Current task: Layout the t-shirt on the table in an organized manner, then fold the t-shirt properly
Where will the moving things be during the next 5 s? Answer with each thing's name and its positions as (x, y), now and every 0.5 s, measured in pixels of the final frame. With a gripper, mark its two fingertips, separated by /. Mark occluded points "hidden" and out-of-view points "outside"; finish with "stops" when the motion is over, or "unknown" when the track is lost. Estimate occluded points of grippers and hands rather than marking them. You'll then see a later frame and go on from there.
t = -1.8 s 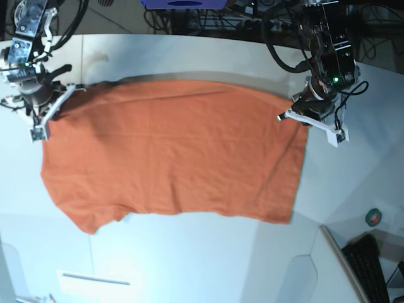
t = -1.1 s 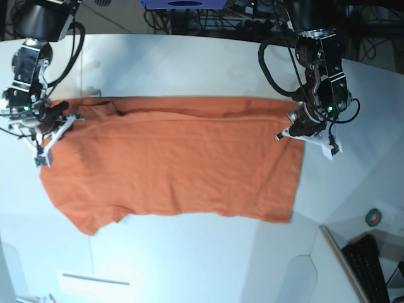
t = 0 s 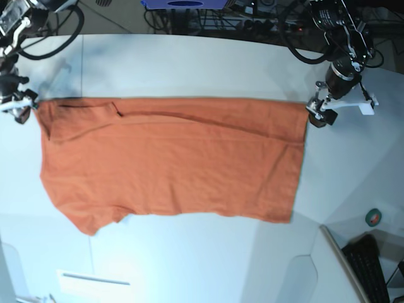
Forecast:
orange t-shirt: (169, 158) (169, 158) (169, 158) (165, 153) (159, 145) (159, 145) (171, 132) (182, 115) (184, 110) stops
robot's left gripper: (333, 99)/(318, 124) (322, 100)/(308, 123) (312, 107)/(311, 110) (309, 102)/(309, 102) (312, 89)/(312, 89) (312, 104)/(295, 122) (301, 106)/(300, 107) (320, 72)/(319, 73) (320, 80)/(319, 81) (341, 78)/(327, 94) (371, 83)/(358, 103)
robot's right gripper: (19, 125)/(6, 114) (42, 111)/(31, 98) (43, 118)/(36, 104) (38, 101)/(37, 100) (31, 88)/(31, 87) (40, 92)/(39, 91) (39, 91)/(38, 90) (43, 69)/(42, 68) (43, 59)/(42, 58) (45, 63)/(35, 55) (19, 99)/(8, 91)

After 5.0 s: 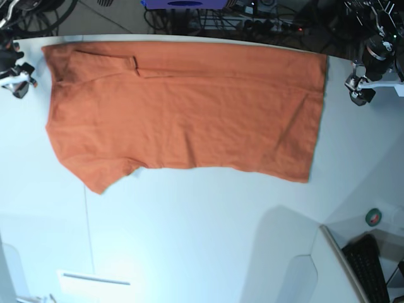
robot's left gripper: (371, 83)/(358, 103) (372, 87)/(358, 107) (373, 88)/(359, 108) (377, 96)/(363, 115) (336, 168)/(315, 181) (328, 169)/(305, 178) (321, 173)/(298, 182) (318, 174)/(296, 184) (306, 178)/(305, 179) (297, 181)/(296, 181) (302, 176)/(301, 177)
robot's right gripper: (19, 99)/(8, 91) (68, 198)/(56, 194) (98, 203)/(76, 199) (95, 193)/(82, 191) (93, 189)/(93, 189) (93, 189)/(92, 189) (93, 189)/(92, 189) (93, 189)/(92, 189) (93, 188)/(93, 188) (88, 203)/(88, 203) (87, 191)/(86, 191)

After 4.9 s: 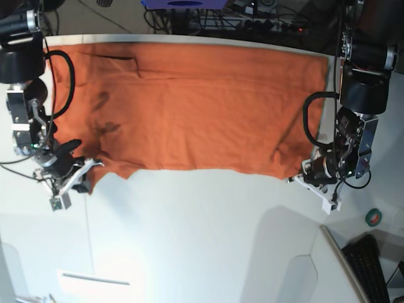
orange t-shirt: (182, 110) (184, 109) (186, 107) (187, 105) (186, 99) (183, 88) stops
robot's left gripper: (302, 180)/(301, 181) (308, 172)/(307, 172) (307, 165)/(306, 165) (325, 172)/(324, 172) (318, 155)/(317, 155) (313, 127)/(312, 127) (313, 129)/(312, 129) (311, 123)/(310, 123) (309, 111)/(308, 111) (314, 111)/(309, 110) (331, 113)/(310, 117)
robot's right gripper: (86, 194)/(85, 194) (78, 182)/(77, 182) (69, 170)/(69, 170) (60, 161)/(60, 161) (62, 153)/(62, 153) (57, 118)/(56, 118) (62, 110)/(61, 110) (65, 101)/(64, 101) (65, 98)/(64, 98) (73, 96)/(56, 95) (67, 114)/(58, 114)

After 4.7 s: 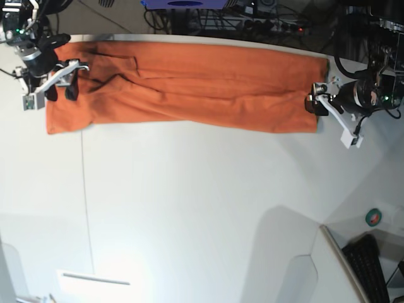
orange t-shirt: (183, 86) (183, 86) (181, 98) (179, 108) (179, 106) (179, 105) (190, 104) (190, 104) (177, 105) (171, 105) (166, 105)
robot's left gripper: (331, 108)/(308, 107) (296, 107)/(296, 107) (293, 105)/(293, 105) (289, 116)/(289, 116) (347, 116)/(333, 124) (329, 111)/(303, 123) (307, 116)/(305, 117) (320, 144)/(318, 144) (233, 125)/(231, 125) (205, 127)/(203, 127) (190, 121)/(187, 121)
robot's right gripper: (72, 102)/(55, 102) (64, 119)/(64, 119) (63, 132)/(63, 132) (62, 136)/(62, 136) (61, 141)/(61, 141) (61, 140)/(61, 140) (61, 136)/(61, 136) stops

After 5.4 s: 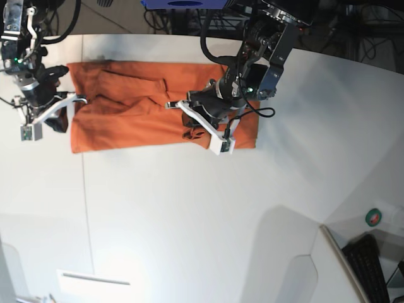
robot's left gripper: (188, 122)/(185, 122) (190, 122)/(167, 123) (194, 141)/(194, 141) (243, 117)/(243, 117) (209, 102)/(209, 102) (183, 104)/(183, 104) (292, 114)/(292, 115) (273, 120)/(273, 120) (250, 125)/(250, 125) (248, 124)/(248, 124) (228, 123)/(228, 123)
robot's right gripper: (62, 134)/(61, 134) (62, 133)/(62, 133) (61, 133)/(61, 133) (62, 134)/(61, 134) (62, 133)/(62, 133) (61, 135)/(61, 135) (67, 131)/(50, 120) (81, 118)/(65, 107) (99, 114)/(83, 108) (89, 123)/(88, 122) (122, 128)/(121, 128)

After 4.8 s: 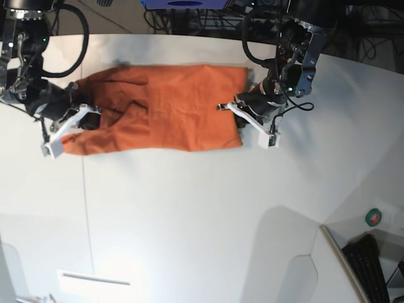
orange t-shirt: (160, 109) (177, 107) (185, 107) (183, 107) (185, 107) (187, 106) (192, 105) (198, 104) stops
robot's left gripper: (234, 124)/(234, 124) (227, 122)/(227, 122) (229, 119)/(229, 119) (243, 120)/(243, 120) (242, 120)/(242, 120) (242, 120)/(242, 120) (293, 121)/(292, 121) (371, 109)/(371, 109) (364, 98)/(364, 98) stops
robot's right gripper: (96, 129)/(95, 129) (158, 116)/(157, 116) (199, 130)/(197, 130) (163, 129)/(161, 129) (164, 133)/(162, 133) (196, 130)/(194, 130) (221, 104)/(202, 109) (229, 116)/(217, 122) (163, 121)/(163, 121) (208, 147)/(208, 147) (220, 164)/(220, 164)

